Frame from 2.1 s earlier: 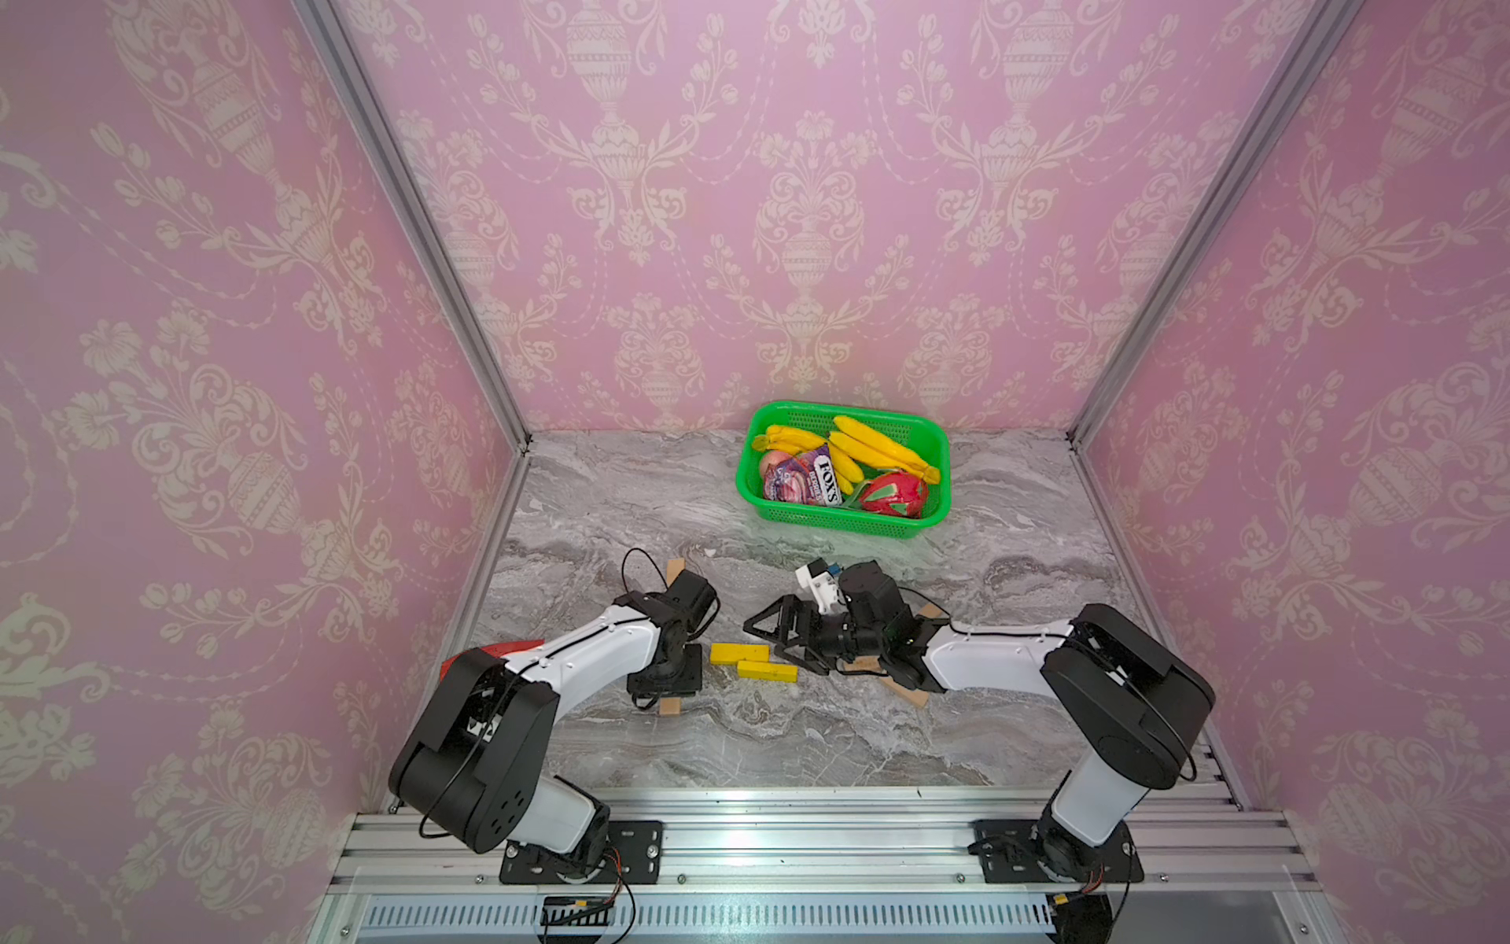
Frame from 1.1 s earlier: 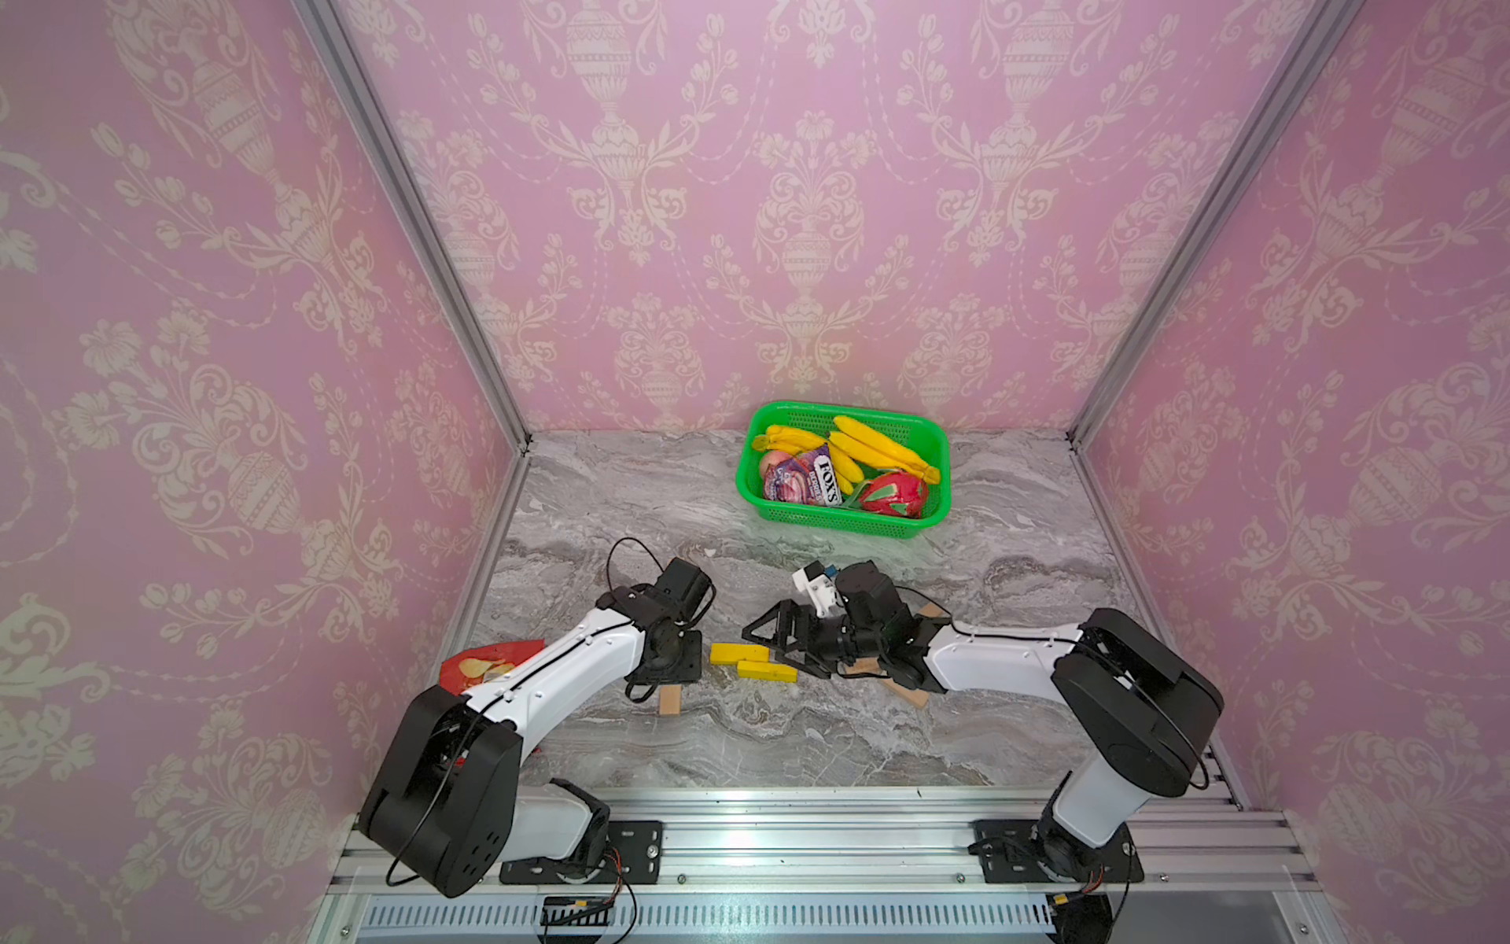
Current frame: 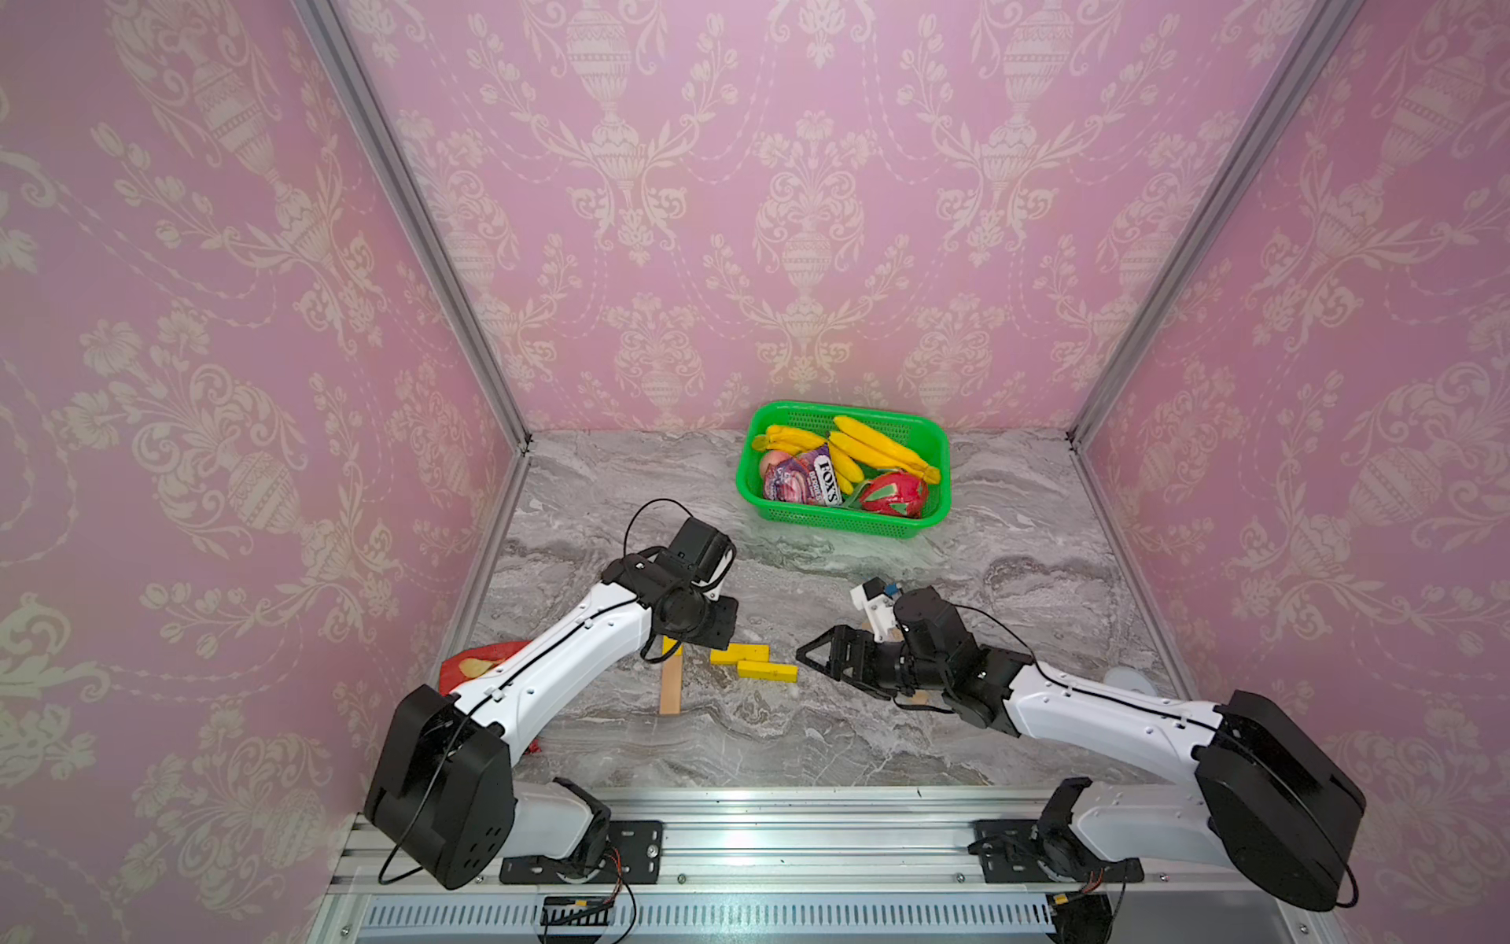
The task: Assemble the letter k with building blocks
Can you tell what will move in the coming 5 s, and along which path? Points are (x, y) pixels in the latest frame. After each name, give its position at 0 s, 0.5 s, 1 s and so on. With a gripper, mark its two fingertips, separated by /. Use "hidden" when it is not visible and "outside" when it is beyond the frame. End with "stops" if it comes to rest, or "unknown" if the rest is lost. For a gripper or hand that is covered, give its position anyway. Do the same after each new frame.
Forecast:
robot's left gripper: (707, 627)/(733, 632) (751, 619)/(772, 635) (738, 625)/(755, 645) (720, 641)/(737, 661) (712, 641)/(728, 661) (713, 640)/(730, 662) (713, 642)/(730, 664) (715, 644)/(732, 668) (727, 637)/(744, 663) (733, 644)/(746, 663) (735, 647)/(746, 662)
robot's right gripper: (798, 654)/(833, 671) (853, 639)/(885, 662) stops

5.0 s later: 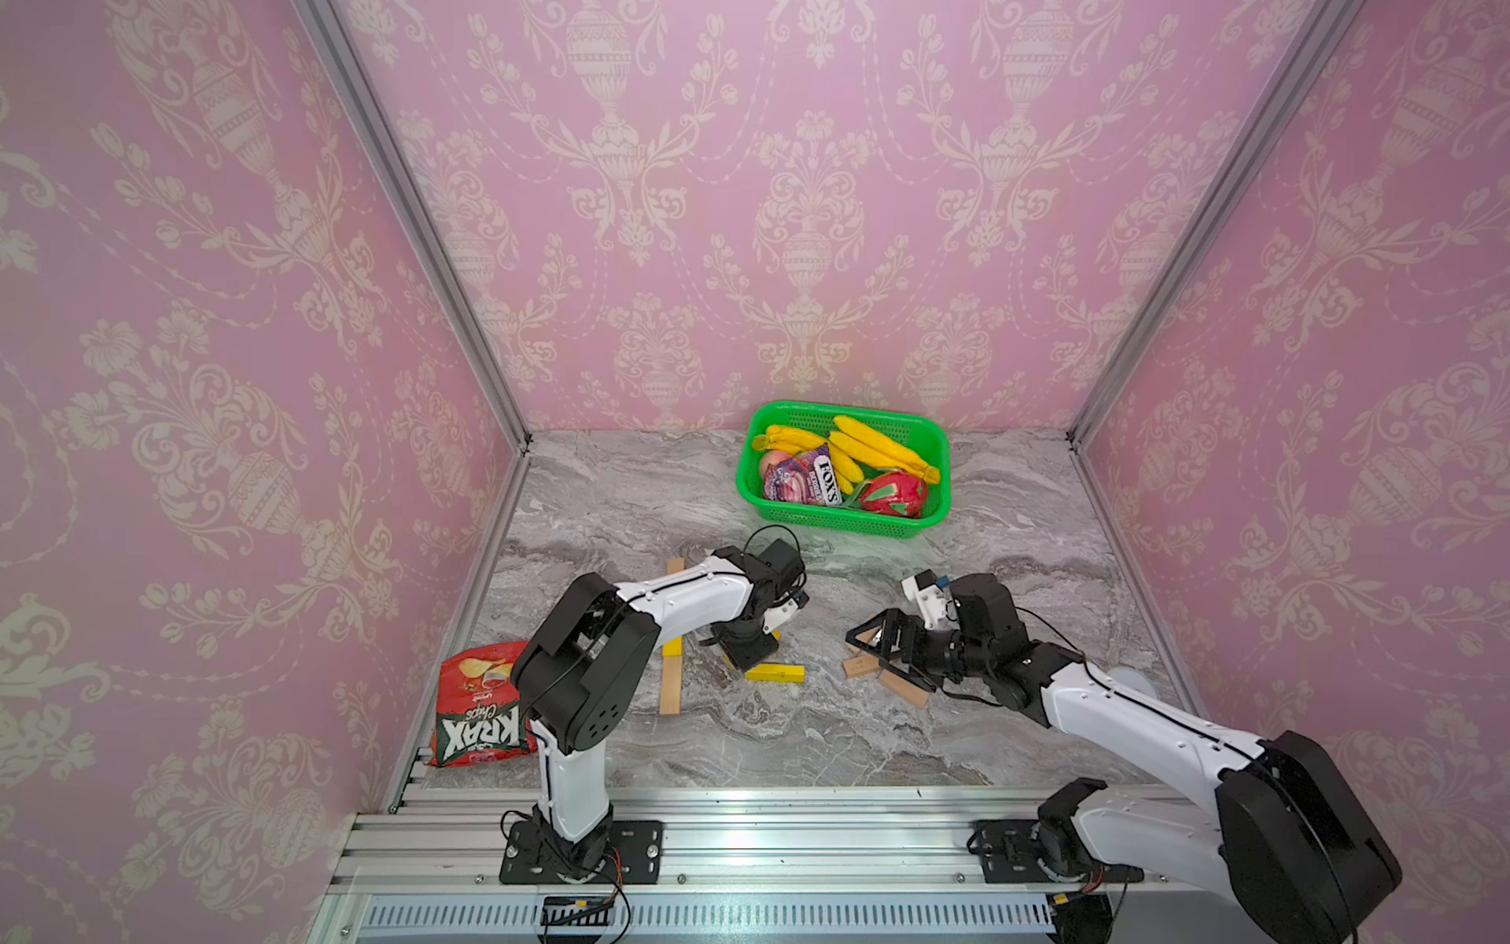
yellow block: (755, 644) (741, 628) (736, 618) (722, 608) (720, 604) (719, 605) stops
robot's left gripper: (735, 647)/(746, 662) (728, 634)/(740, 646) (720, 625)/(732, 637) (705, 616)/(717, 628) (704, 608)/(716, 620) (703, 607)/(713, 620) stops
robot's right gripper: (847, 637)/(878, 661) (850, 635)/(881, 659) (828, 622)/(861, 644) (795, 616)/(828, 636) stops

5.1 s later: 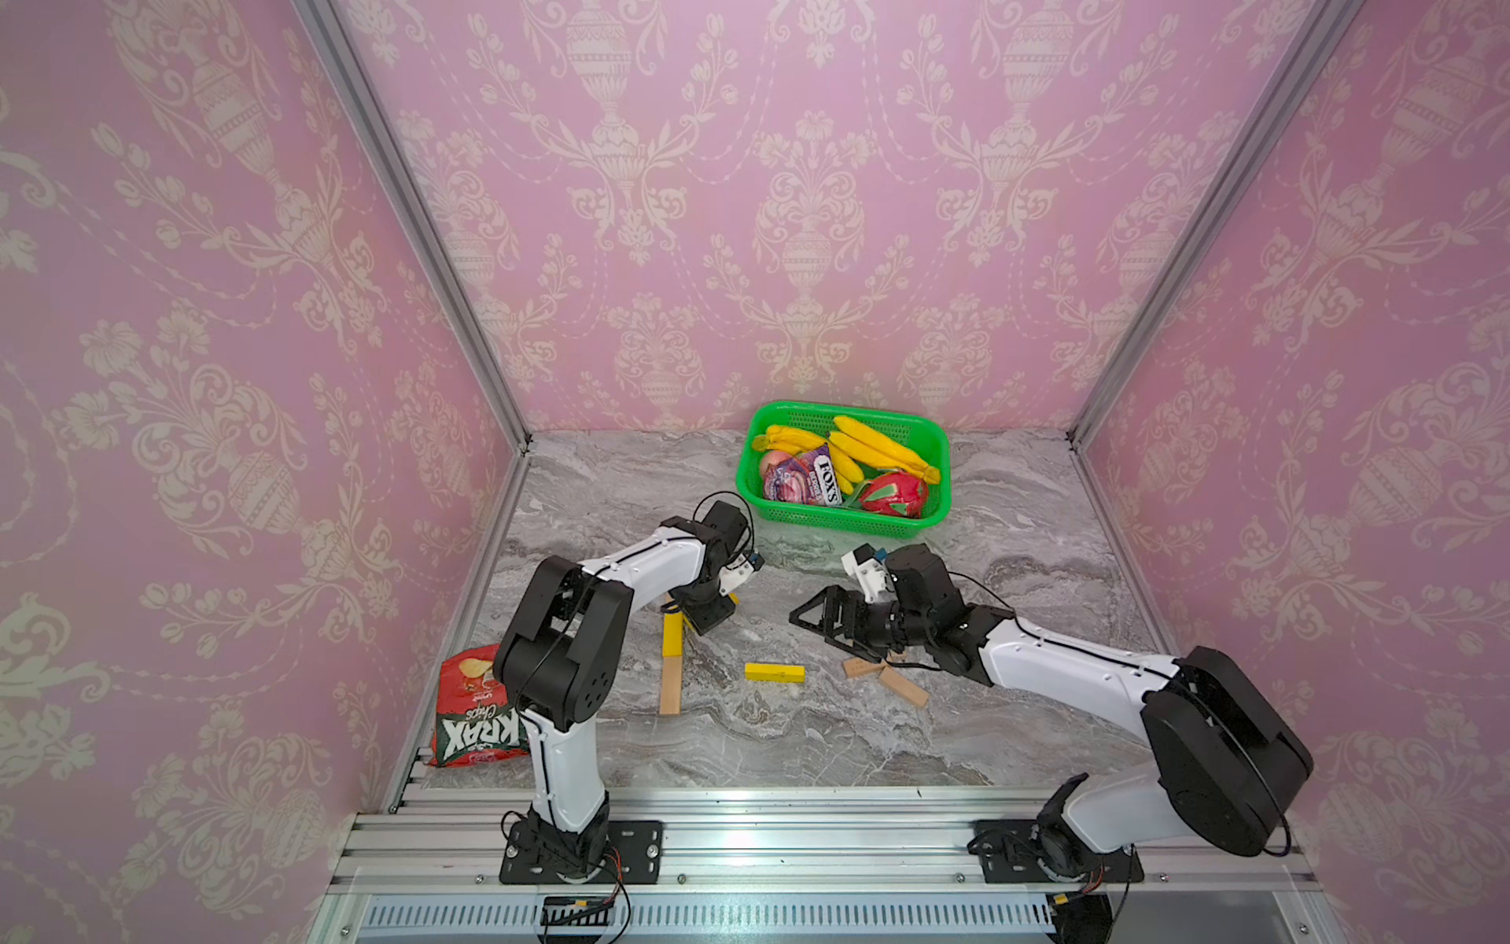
yellow block: (774, 673) (774, 673) (774, 673) (774, 673) (774, 673) (774, 673) (776, 671) (777, 669) (782, 663) (803, 650) (816, 639)
robot's left gripper: (693, 604)/(710, 627) (698, 590)/(716, 614) (698, 589)/(717, 612) (721, 599)/(744, 621) (735, 663)/(756, 688) (742, 667)/(762, 691) (750, 657)/(769, 680) (761, 674)/(770, 686) (763, 669)/(770, 675) (801, 659)/(808, 662) (812, 648)/(817, 651)
robot's right gripper: (791, 617)/(824, 637) (789, 620)/(822, 640) (790, 618)/(823, 638) (797, 621)/(830, 640) (820, 642)/(855, 661) (847, 642)/(881, 663) (855, 647)/(889, 671) (858, 651)/(892, 674) (859, 651)/(893, 675) (845, 638)/(876, 646) (828, 620)/(861, 638)

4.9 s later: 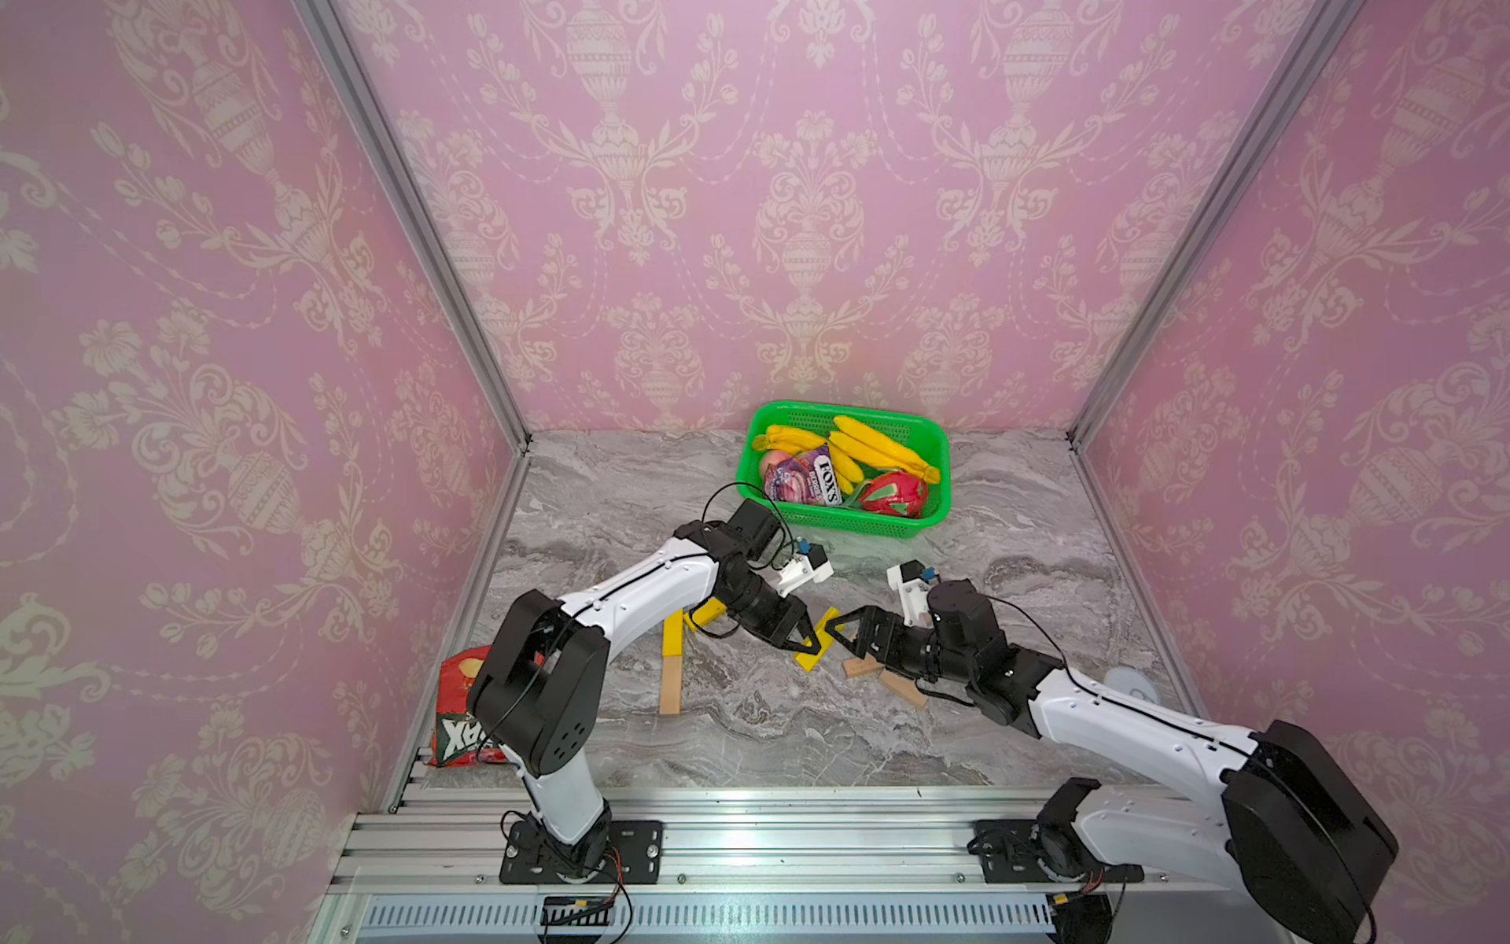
yellow block: (816, 640) (816, 637) (818, 649) (818, 664) (810, 677) (800, 661) (790, 632) (785, 611) (802, 618) stops
robot's left gripper: (812, 648)/(818, 651) (810, 643)/(816, 646) (810, 641)/(817, 644) (807, 675)/(812, 676) (806, 689)/(811, 689) (781, 657)/(788, 661) (772, 636)/(779, 641) (777, 618)/(786, 621) (791, 623)/(800, 625) stops
robot's right gripper: (827, 625)/(861, 642) (827, 610)/(856, 630) (812, 608)/(847, 623) (829, 647)/(873, 624) (833, 697)/(867, 651) (816, 680)/(858, 647) (818, 638)/(865, 644) (800, 604)/(831, 632) (797, 592)/(820, 619) (801, 590)/(817, 609) (793, 587)/(805, 602)

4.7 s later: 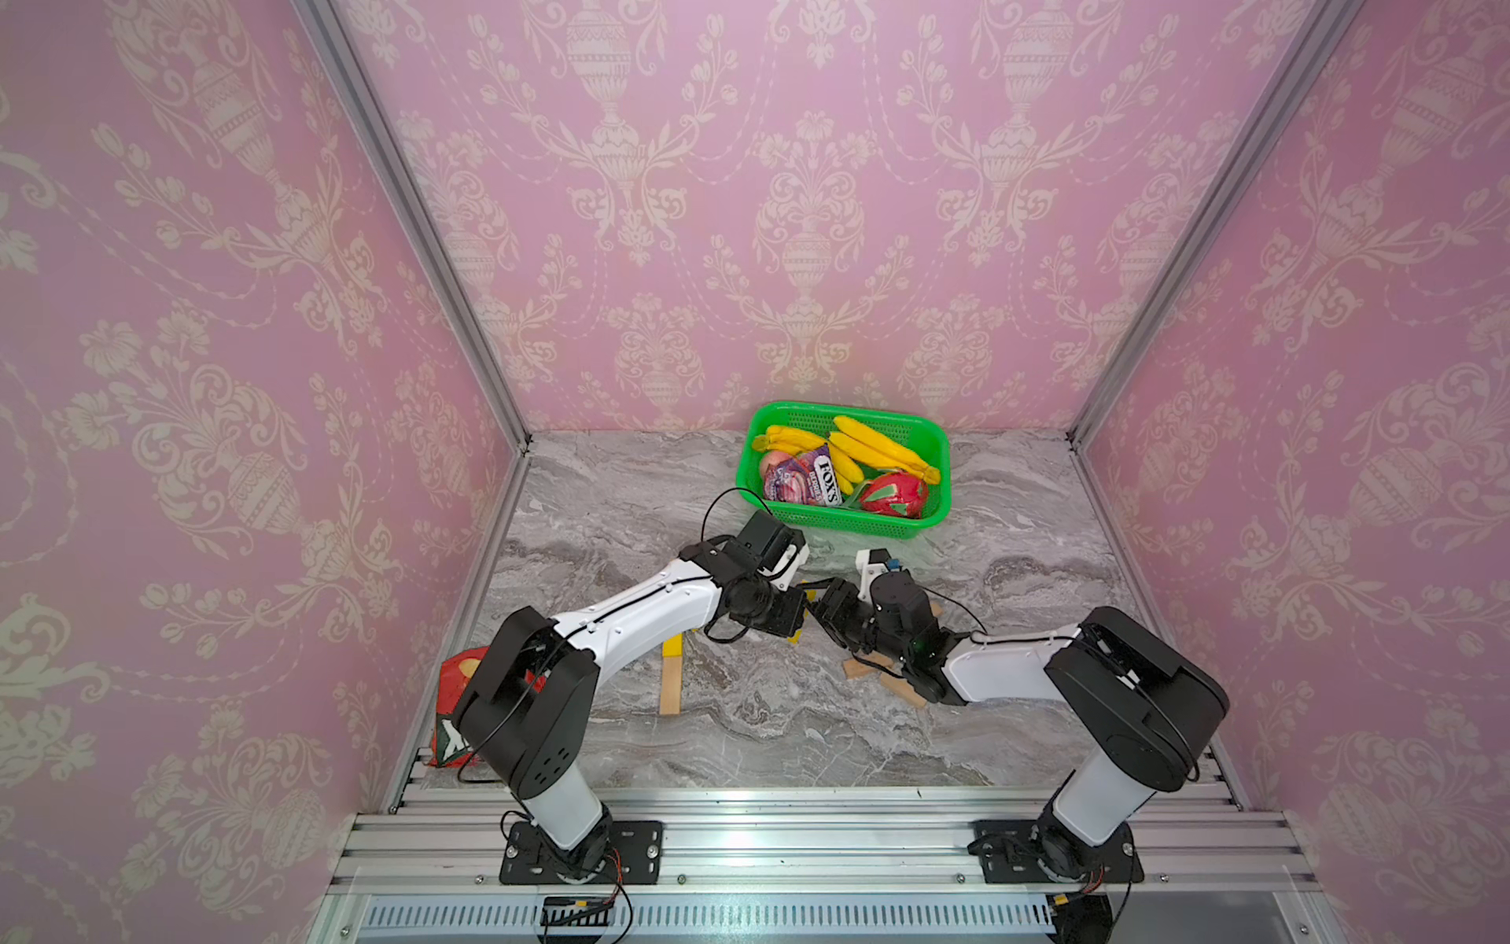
yellow block: (805, 618) (806, 621) (809, 625) (814, 629) (814, 630) (814, 631) (814, 632) (797, 634) (767, 636) (732, 642) (714, 655)
robot's left gripper: (792, 621)/(801, 624) (789, 618)/(800, 621) (783, 612)/(798, 616) (738, 595)/(765, 599) (714, 600)/(753, 585) (706, 614)/(746, 594) (703, 611)/(742, 591) (687, 607)/(725, 585) (658, 624)/(692, 593) (646, 637)/(672, 596) (645, 639)/(671, 597)
robot's right gripper: (796, 587)/(809, 604) (794, 589)/(805, 603) (800, 600)/(809, 611) (781, 579)/(815, 590) (799, 626)/(832, 631) (800, 624)/(832, 629) (806, 623)/(825, 626) (807, 623)/(824, 625) (772, 631)/(788, 625) (727, 640)/(739, 628) (711, 668)/(723, 655)

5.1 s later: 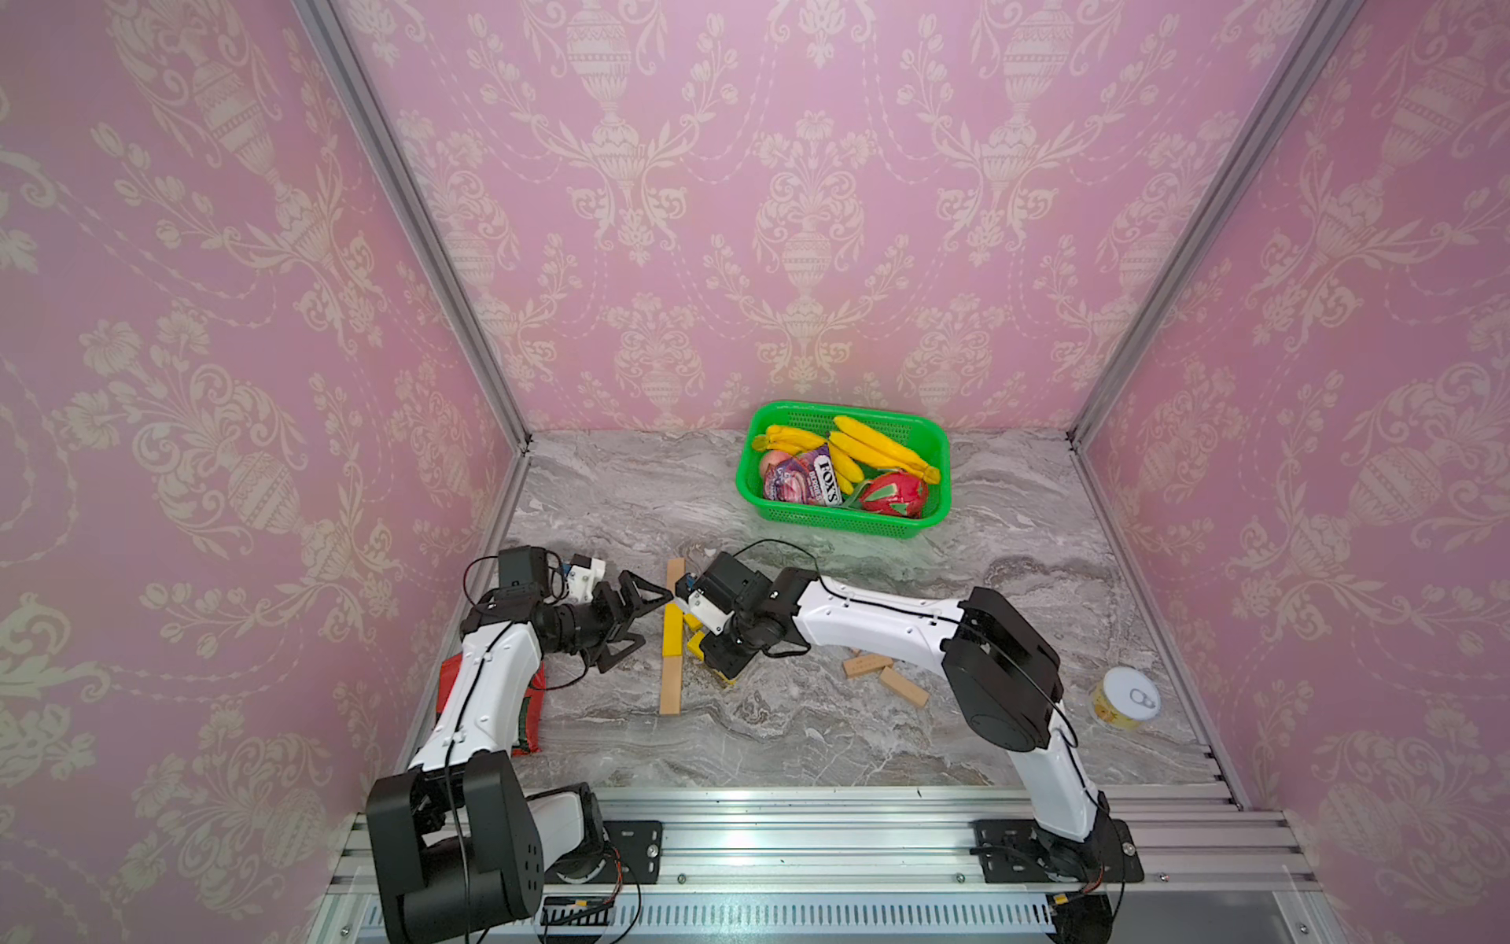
robot's left gripper: (645, 639)/(671, 597) (639, 639)/(666, 596) (637, 641)/(664, 598) (637, 641)/(664, 598) (639, 650)/(666, 606) (639, 650)/(666, 606) (630, 655)/(661, 610) (623, 656)/(656, 612) stops

